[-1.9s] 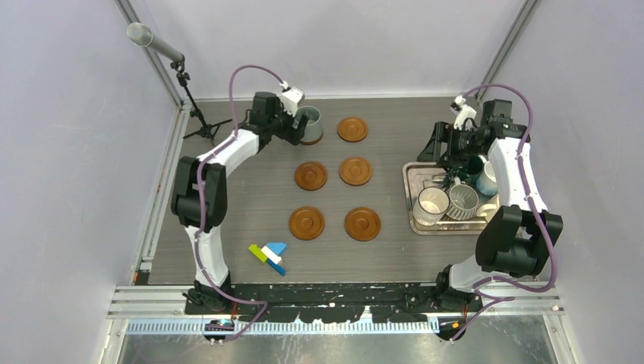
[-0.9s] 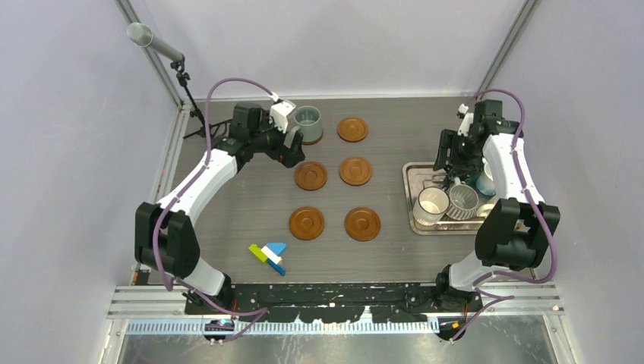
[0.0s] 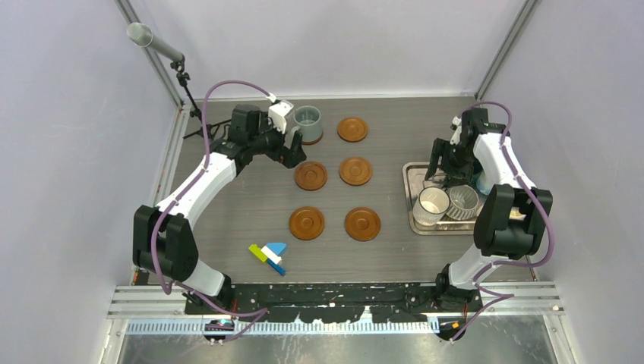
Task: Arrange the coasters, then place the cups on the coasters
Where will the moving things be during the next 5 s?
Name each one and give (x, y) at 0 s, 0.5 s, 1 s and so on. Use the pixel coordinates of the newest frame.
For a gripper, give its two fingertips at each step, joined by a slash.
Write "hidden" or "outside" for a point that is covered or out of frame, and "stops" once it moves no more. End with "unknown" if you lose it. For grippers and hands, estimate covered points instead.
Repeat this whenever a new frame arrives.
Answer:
white mug with dark rim: (431, 205) (431, 205) (431, 205) (431, 205) (431, 205) (431, 206) (431, 206) (430, 206) (426, 201) (421, 195) (388, 180)
robot's left gripper: (285, 142)/(306, 157) (286, 145)/(307, 160) (298, 151)/(317, 168) (312, 160)/(329, 180) (328, 173)/(340, 196) (357, 187)/(362, 214) (397, 188)/(399, 211) (409, 199)/(409, 217) (414, 208)/(414, 210) (403, 200)/(405, 204) (339, 155)/(342, 158)
robot's right gripper: (426, 179)/(447, 185) (417, 184)/(438, 189) (406, 183)/(426, 187) (393, 186)/(412, 188) (386, 193)/(405, 196) (401, 172)/(419, 177) (434, 142)/(448, 156) (444, 136)/(456, 150) (445, 135)/(456, 150) (444, 137)/(455, 152) (427, 144)/(441, 155)

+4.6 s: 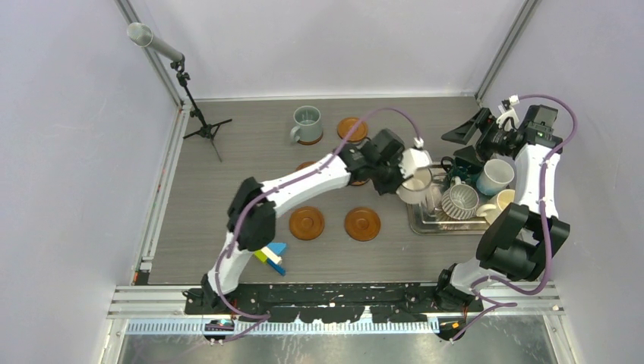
white mug with dark rim: (415, 186) (378, 178) (341, 170) (309, 164) (311, 166) stops
robot's left gripper: (394, 186)/(395, 190) (315, 157)/(318, 160) (289, 174)/(292, 177) (293, 174)/(296, 176) (295, 179)/(298, 181) (298, 177)/(301, 179) (294, 171)/(305, 179) (286, 158)/(308, 177) (291, 166)/(310, 186) stops
robot's right gripper: (444, 137)/(454, 152) (419, 148)/(434, 158) (416, 154)/(433, 163) (416, 154)/(433, 164) (416, 155)/(433, 164) (416, 155)/(433, 164) (416, 156)/(433, 164) (429, 163)/(450, 164) (441, 158)/(458, 145) (444, 165)/(455, 152) (447, 163)/(449, 160)

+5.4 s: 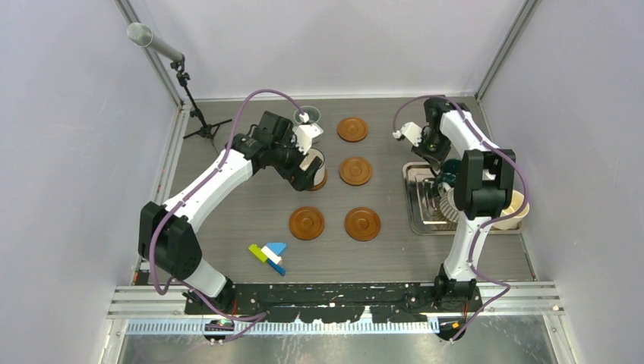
dark green mug: (451, 174) (436, 187) (430, 196) (429, 197) (429, 197) (429, 199) (429, 203) (429, 205) (429, 204) (419, 189) (393, 156)
robot's left gripper: (294, 166)/(313, 186) (295, 166)/(314, 185) (294, 160)/(316, 177) (304, 150)/(323, 169) (356, 147)/(364, 174) (398, 174)/(395, 201) (407, 184)/(402, 207) (411, 195)/(409, 205) (409, 200)/(409, 204) (399, 191)/(400, 195) (386, 164)/(388, 167)
robot's right gripper: (436, 168)/(438, 165) (416, 182)/(417, 178) (414, 194)/(415, 187) (405, 189)/(411, 177) (439, 150)/(456, 149) (451, 147)/(464, 154) stops

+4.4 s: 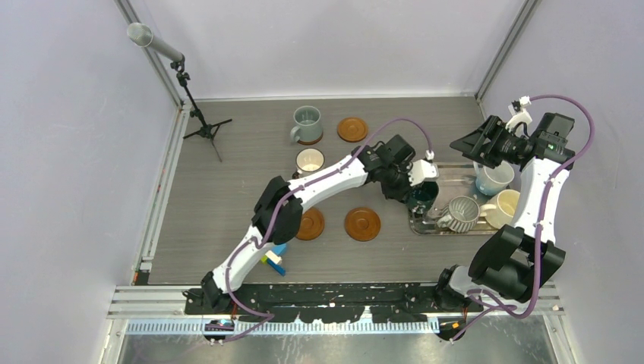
dark green mug: (423, 194) (397, 160) (371, 127) (357, 115) (354, 119) stops
robot's left gripper: (400, 194)/(401, 197) (391, 169)/(392, 172) (352, 117)/(355, 120) (343, 129)/(346, 131) (338, 126)/(340, 128) (338, 130)/(340, 132) (338, 130)/(341, 132) (338, 129)/(341, 132) (338, 124)/(344, 130) (331, 119)/(347, 135) (344, 120)/(362, 142)
robot's right gripper: (453, 145)/(464, 153) (452, 145)/(463, 153) (452, 145)/(462, 153) (452, 146)/(462, 154) (452, 146)/(462, 154) (451, 146)/(462, 154) (452, 146)/(462, 154) (452, 146)/(462, 154) (451, 146)/(462, 154) (450, 149)/(461, 157) (456, 168)/(472, 173)

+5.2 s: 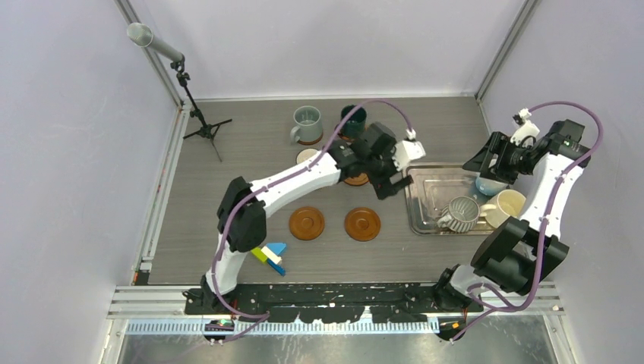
ribbed grey cup: (462, 213) (462, 213) (462, 213) (461, 213) (455, 213) (445, 212) (439, 213) (439, 212) (440, 211) (441, 210) (425, 198)
robot's left gripper: (383, 164)/(394, 191) (412, 197)/(423, 226) (431, 207)/(443, 235) (432, 209)/(441, 227) (431, 205)/(433, 210) (417, 205)/(419, 211) (416, 200)/(424, 217) (414, 204)/(421, 221) (420, 205)/(424, 215) (421, 210)/(422, 214) (406, 197)/(408, 201)
robot's right gripper: (464, 166)/(479, 173) (474, 150)/(485, 162) (489, 146)/(496, 160) (488, 145)/(494, 159) (487, 146)/(493, 160) (487, 147)/(492, 160) (487, 146)/(492, 160) (486, 146)/(492, 160) (486, 146)/(491, 160) stops

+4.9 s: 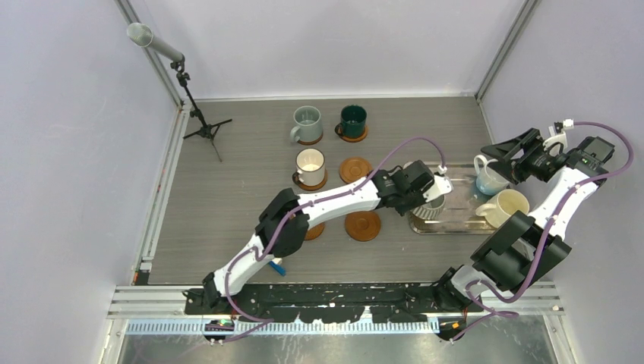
ribbed grey cup: (428, 203) (403, 167) (374, 159) (360, 158) (359, 163) stops
robot's left gripper: (407, 201)/(409, 206) (375, 163)/(378, 167) (341, 163)/(344, 167) (343, 164)/(347, 168) (343, 169)/(347, 172) (343, 172)/(346, 175) (342, 172)/(346, 175) (342, 172)/(345, 176) (332, 164)/(351, 182) (340, 146)/(361, 166) (355, 163)/(373, 186)
robot's right gripper: (483, 149)/(489, 163) (465, 150)/(473, 162) (453, 150)/(464, 161) (452, 151)/(463, 161) (452, 151)/(463, 161) (452, 151)/(463, 162) (452, 151)/(463, 162) (452, 151)/(463, 162) (454, 157)/(467, 167) (468, 178)/(487, 184) (481, 203)/(496, 197)

